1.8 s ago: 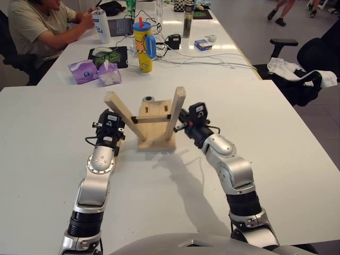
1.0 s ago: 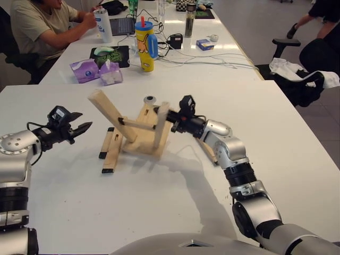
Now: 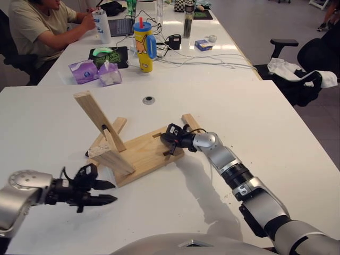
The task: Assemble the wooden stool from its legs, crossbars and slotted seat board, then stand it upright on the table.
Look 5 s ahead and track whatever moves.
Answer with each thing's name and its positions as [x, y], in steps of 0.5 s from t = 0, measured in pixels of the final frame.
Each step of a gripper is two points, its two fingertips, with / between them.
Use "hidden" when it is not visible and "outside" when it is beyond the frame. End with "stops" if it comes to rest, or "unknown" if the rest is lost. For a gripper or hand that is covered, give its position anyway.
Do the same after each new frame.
wooden stool seat with two attached legs: [133, 148] [144, 138] [156, 128] [159, 122] stops
short wooden crossbar with black ends: [98, 141] [99, 142] [100, 143] [98, 142] [98, 141] [98, 141] [99, 141] [101, 134] [129, 114] [158, 120] [160, 120]
left gripper: [115, 186]/[118, 199] [122, 162]/[129, 173] [129, 138]/[141, 147] [124, 131]/[136, 137] [80, 118]/[92, 123] [91, 140]/[99, 146] [93, 142]/[100, 146] [97, 134]/[104, 138] [125, 115]/[131, 121] [152, 119]/[159, 126] [156, 120]/[163, 127]
right gripper: [160, 139]/[162, 135] [164, 149]/[165, 146] [167, 159]/[169, 156] [163, 145]/[166, 143] [167, 124]/[175, 118] [166, 127]/[174, 122] [165, 130]/[174, 124] [168, 123]/[177, 118] [167, 107]/[170, 105] [165, 103]/[171, 99] [168, 104]/[173, 100]

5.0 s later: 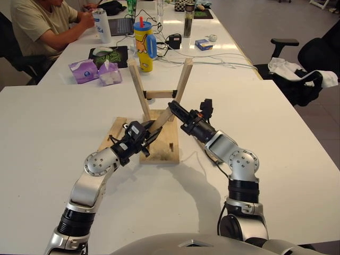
short wooden crossbar with black ends: [160, 120] [205, 117] [210, 119] [207, 120] [203, 122] stops
left gripper: [156, 120]/[163, 127] [140, 110]/[155, 119] [141, 117]/[156, 123] [143, 118]/[158, 125] [142, 118]/[157, 124] [142, 117]/[157, 123] [142, 115]/[157, 121] [142, 115]/[157, 121] [142, 115]/[157, 121] [138, 117]/[153, 123] [141, 122]/[154, 130]
right gripper: [168, 104]/[173, 100] [212, 103]/[217, 99] [215, 105]/[220, 102] [208, 107]/[213, 103] [202, 109]/[207, 106] [198, 100]/[205, 97] [194, 91]/[202, 88] [194, 76]/[204, 73] [202, 52]/[215, 49] [205, 110]/[219, 104] [204, 144]/[218, 136]

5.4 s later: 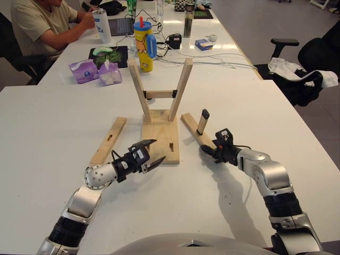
wooden stool seat with two attached legs: [159, 121] [160, 117] [160, 115] [159, 114] [159, 114] [159, 114] [159, 114] [159, 114] [160, 114] [161, 114] [163, 114]
slotted wooden leg: [202, 138] [199, 124] [192, 124] [186, 124] [183, 137] [183, 144] [156, 137] [128, 123] [116, 113] [123, 117] [131, 121]
short wooden crossbar with black ends: [203, 122] [205, 109] [210, 105] [216, 105] [212, 115] [211, 120] [180, 113] [149, 103] [139, 98] [149, 107] [158, 115]
left gripper: [157, 140]/[166, 156] [162, 143]/[166, 159] [164, 124]/[169, 133] [166, 107]/[171, 110] [168, 108]/[173, 112] [169, 115]/[173, 120] [141, 117]/[144, 120] [116, 108]/[120, 113] [108, 99]/[113, 106] [119, 103]/[123, 113] [130, 108]/[132, 120]
right gripper: [200, 146]/[212, 140] [199, 134]/[210, 129] [197, 138]/[207, 132] [194, 143]/[201, 136] [193, 156]/[198, 147] [195, 163]/[199, 153] [193, 154]/[196, 145] [181, 152]/[184, 141] [166, 159]/[172, 144] [170, 158]/[175, 143] [173, 157]/[177, 141]

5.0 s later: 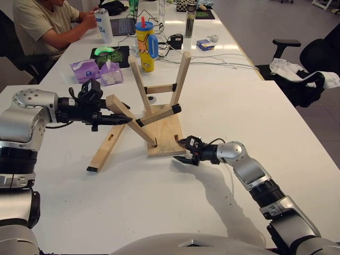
slotted wooden leg: [131, 121] [133, 122] [135, 124] [133, 125] [131, 126] [125, 124] stops
slotted wooden leg: [108, 143] [107, 144] [106, 145] [106, 145] [106, 145] [107, 145] [92, 115] [146, 81] [192, 70] [205, 126] [206, 132]
short wooden crossbar with black ends: [158, 115] [160, 119] [162, 122] [161, 126] [159, 127] [154, 127] stops
left gripper: [130, 108]/[132, 120] [133, 115]/[138, 127] [137, 122]/[143, 134] [109, 129]/[123, 140] [90, 145]/[108, 150] [97, 150]/[108, 155] [85, 124]/[97, 127] [127, 97]/[144, 102] [165, 91]/[182, 98] [175, 140]/[187, 151] [173, 146]/[182, 158]
right gripper: [173, 157]/[177, 141] [171, 157]/[176, 142] [169, 158]/[174, 142] [166, 160]/[171, 145] [162, 161]/[169, 147] [156, 159]/[165, 146] [191, 148]/[202, 139] [200, 123]/[209, 119] [212, 103]/[214, 103] [223, 103]/[212, 103] [219, 108]/[216, 108]

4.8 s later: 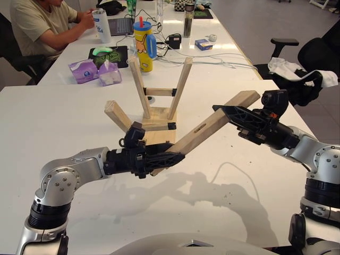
wooden stool seat with two attached legs: [158, 118] [158, 118] [158, 118] [158, 118] [158, 118] [154, 119] [149, 119] [148, 119] [149, 118] [150, 117] [149, 115]
slotted wooden leg: [125, 124] [125, 124] [125, 124] [125, 124] [125, 125] [118, 126] [113, 126] [112, 126] [112, 123] [113, 118] [110, 116]
slotted wooden leg: [204, 132] [209, 133] [201, 117] [192, 118] [182, 122] [174, 125] [168, 124] [166, 124] [165, 122] [164, 121] [163, 119]
short wooden crossbar with black ends: [154, 127] [154, 127] [154, 127] [154, 127] [153, 127] [146, 129] [140, 129] [139, 128] [139, 126] [139, 123] [138, 122]
left gripper: [175, 145]/[185, 156] [169, 147]/[178, 161] [155, 154]/[165, 167] [157, 154]/[166, 168] [158, 154]/[167, 168] [160, 153]/[169, 167] [160, 152]/[170, 166] [127, 89]/[148, 107] [116, 86]/[140, 103] [119, 124]/[139, 137] [130, 139]/[147, 146]
right gripper: [220, 107]/[212, 107] [218, 110]/[222, 109] [204, 104]/[206, 99] [191, 109]/[193, 101] [176, 120]/[177, 107] [165, 126]/[167, 113] [159, 125]/[161, 112] [157, 125]/[160, 112] [156, 123]/[159, 110] [156, 119]/[158, 108] [157, 129]/[161, 115]

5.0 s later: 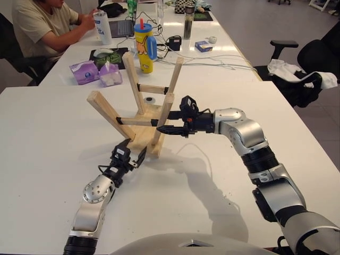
slotted wooden leg: [110, 116] [110, 115] [112, 115] [111, 116] [111, 115] [111, 114] [112, 113] [116, 113] [123, 115] [125, 117] [126, 119]
slotted wooden leg: [163, 119] [164, 119] [165, 118] [162, 118] [162, 117] [163, 116] [163, 115] [169, 113] [176, 112] [178, 113] [179, 115]
short wooden crossbar with black ends: [138, 122] [138, 121] [139, 121] [137, 121] [137, 120] [138, 119] [138, 118] [143, 118] [149, 118] [152, 120] [152, 122]
left gripper: [130, 139]/[147, 146] [135, 142]/[150, 150] [137, 141]/[151, 149] [136, 139]/[151, 147] [123, 137]/[141, 144] [107, 135]/[128, 141] [92, 133]/[115, 137] [100, 115]/[118, 124] [107, 119]/[125, 124] [101, 120]/[121, 123] [93, 118]/[115, 121]
right gripper: [157, 129]/[161, 115] [181, 115]/[186, 107] [184, 1]/[190, 0] [154, 54]/[160, 52] [158, 80]/[163, 78] [170, 99]/[175, 98] [181, 119]/[187, 117] [177, 125]/[182, 123] [177, 121]/[182, 119] [179, 120]/[184, 118] [182, 119]/[186, 117]

